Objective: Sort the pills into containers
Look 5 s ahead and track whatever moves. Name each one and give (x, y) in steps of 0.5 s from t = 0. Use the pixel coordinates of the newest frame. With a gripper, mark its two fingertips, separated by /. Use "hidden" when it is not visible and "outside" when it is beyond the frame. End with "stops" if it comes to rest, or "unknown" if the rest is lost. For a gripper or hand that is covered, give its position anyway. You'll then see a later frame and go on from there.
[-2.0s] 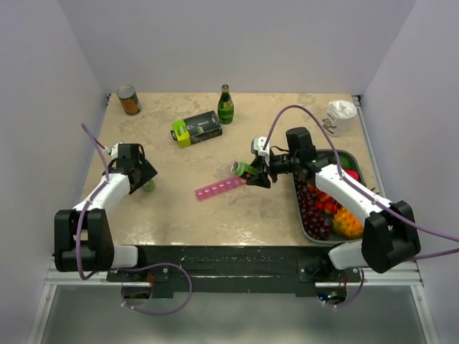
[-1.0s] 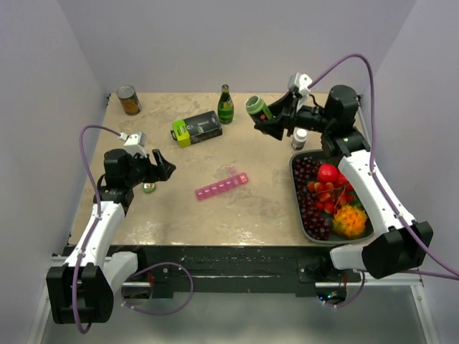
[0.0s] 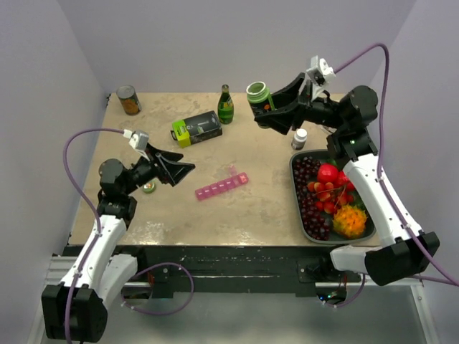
green pill bottle: (262, 105) (255, 136) (249, 143) (244, 146) (241, 149) (245, 146) (247, 163) (251, 172) (250, 176) stops
robot's left gripper: (183, 155)/(194, 164) (213, 137)/(222, 156) (240, 130)/(254, 148) (241, 137)/(250, 145) (232, 148)/(240, 154) (219, 143)/(235, 157) (178, 155)/(204, 168) (166, 162)/(191, 174) stops
robot's right gripper: (254, 116)/(257, 102) (250, 147)/(250, 134) (245, 155)/(245, 142) (243, 157)/(243, 145) (239, 164)/(239, 152) (243, 156)/(246, 145) (248, 173)/(250, 160) (254, 181)/(256, 170) (255, 184)/(256, 172) stops

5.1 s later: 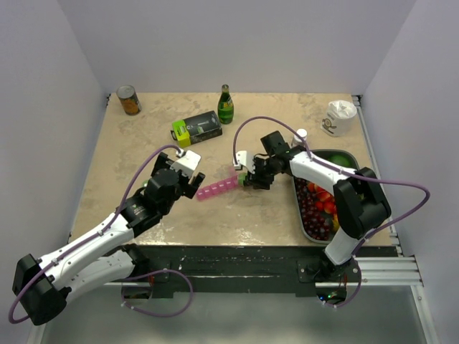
green pill bottle: (249, 178) (248, 177) (248, 178) (248, 177) (247, 177) (247, 177) (246, 178) (246, 178) (245, 177) (238, 169) (225, 154)
robot's left gripper: (169, 163)/(193, 176) (169, 163)/(194, 176) (170, 163)/(194, 176) (170, 163)/(194, 177) (170, 163)/(195, 177) (170, 163)/(195, 177) (171, 163)/(195, 177) (171, 163)/(195, 177) (170, 163)/(194, 177) (159, 161)/(185, 170) (138, 174)/(161, 170)
robot's right gripper: (254, 187)/(254, 175) (253, 185)/(253, 173) (254, 186)/(254, 174) (253, 184)/(253, 172) (253, 185)/(254, 173) (253, 184)/(254, 172) (252, 185)/(253, 174) (252, 185)/(253, 174) (250, 186)/(251, 175) (244, 181)/(245, 169) (225, 160)/(225, 147)

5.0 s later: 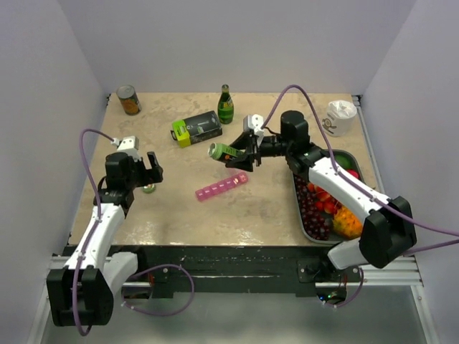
green pill bottle: (225, 154) (230, 151) (231, 151) (231, 152) (231, 153) (230, 163) (233, 170) (229, 178) stops
green bottle cap: (148, 186) hidden (148, 186) (149, 186) (154, 185) (189, 176) (205, 178) (210, 177) (212, 178) stops
robot's left gripper: (138, 173)/(161, 170) (138, 190)/(159, 184) (142, 187)/(155, 183) (142, 185)/(157, 182) (146, 185)/(158, 182) (188, 174)/(196, 174) (204, 176)/(207, 176) (209, 176)/(211, 176) (209, 178)/(212, 177) (210, 177)/(213, 175) (215, 175)/(219, 174)
robot's right gripper: (226, 163)/(226, 149) (229, 159)/(226, 148) (230, 161)/(227, 149) (230, 162)/(227, 148) (229, 161)/(227, 148) (231, 174)/(230, 162) (233, 180)/(233, 167) (228, 188)/(228, 175) stops

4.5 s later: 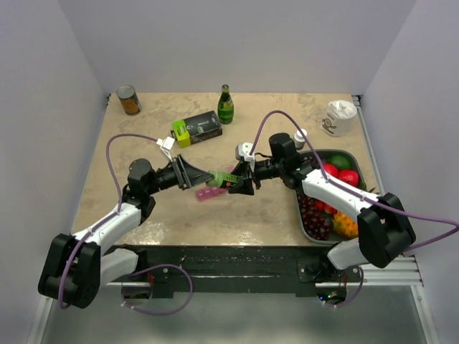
robot's left gripper: (210, 177)/(213, 175) (215, 175)/(219, 174) (217, 174)/(221, 176) (216, 168)/(219, 177) (210, 168)/(217, 181) (207, 171)/(215, 188) (204, 163)/(212, 180) (200, 161)/(213, 163) (206, 167)/(216, 169) (212, 170)/(218, 173) (209, 168)/(213, 186)

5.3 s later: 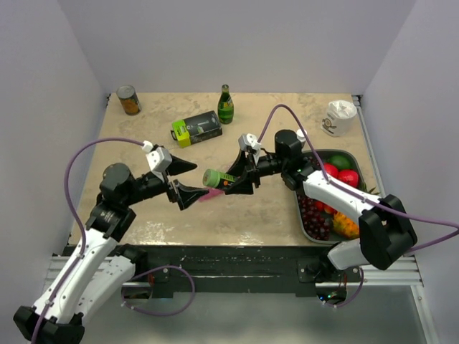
robot's left gripper: (196, 165)/(208, 188) (202, 172)/(214, 173) (206, 175)/(215, 175) (210, 177)/(217, 179) (207, 178)/(213, 202) (197, 170)/(209, 187) (202, 175)/(214, 178) (209, 179)/(216, 182) (206, 176)/(211, 203) (187, 168)/(203, 183) (200, 179)/(211, 179)

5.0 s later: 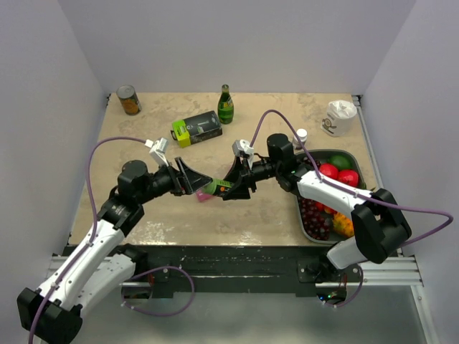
robot's left gripper: (200, 179)/(211, 178) (205, 183)/(213, 183) (210, 186)/(214, 196) (212, 178)/(215, 204) (198, 175)/(211, 188) (203, 183)/(214, 184) (209, 185)/(214, 194) (212, 175)/(216, 199) (202, 170)/(214, 183) (206, 182)/(215, 185) (207, 183)/(212, 193)

